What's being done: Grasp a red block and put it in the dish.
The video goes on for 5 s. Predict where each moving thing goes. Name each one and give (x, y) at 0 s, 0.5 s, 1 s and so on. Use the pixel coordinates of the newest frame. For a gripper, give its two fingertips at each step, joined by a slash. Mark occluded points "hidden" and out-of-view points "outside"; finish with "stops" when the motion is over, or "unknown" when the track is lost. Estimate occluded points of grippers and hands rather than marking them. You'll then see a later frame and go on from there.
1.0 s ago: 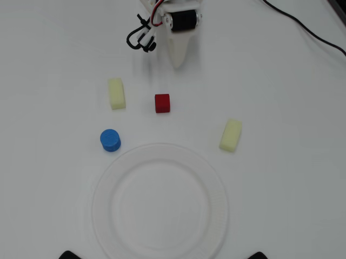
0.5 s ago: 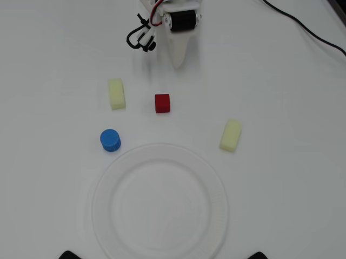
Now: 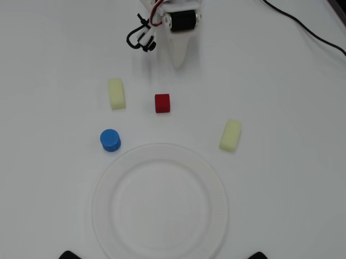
red block: (162, 103) (162, 103) (162, 103) (162, 103) (162, 103) (162, 103) (162, 108) (163, 141) (165, 174) (186, 180) (194, 185)
white robot gripper: (177, 67)/(176, 65) (177, 69)/(175, 65) (176, 80)/(172, 70) (178, 106)/(175, 90) (173, 120)/(172, 101) (160, 117)/(162, 100) (157, 121)/(161, 108) (158, 153)/(161, 141) (162, 187)/(163, 174) (167, 187)/(164, 172) (159, 166)/(151, 142)

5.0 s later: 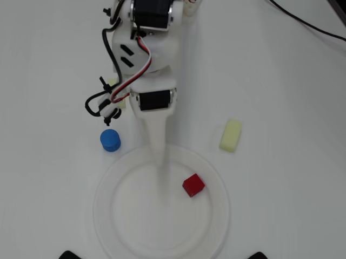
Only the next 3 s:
white robot gripper: (159, 166)/(151, 142) (161, 105)/(153, 85) (167, 80)/(157, 66) (172, 82)/(163, 67) (167, 74)/(164, 67) (165, 69)/(164, 66) (164, 67)/(164, 66)

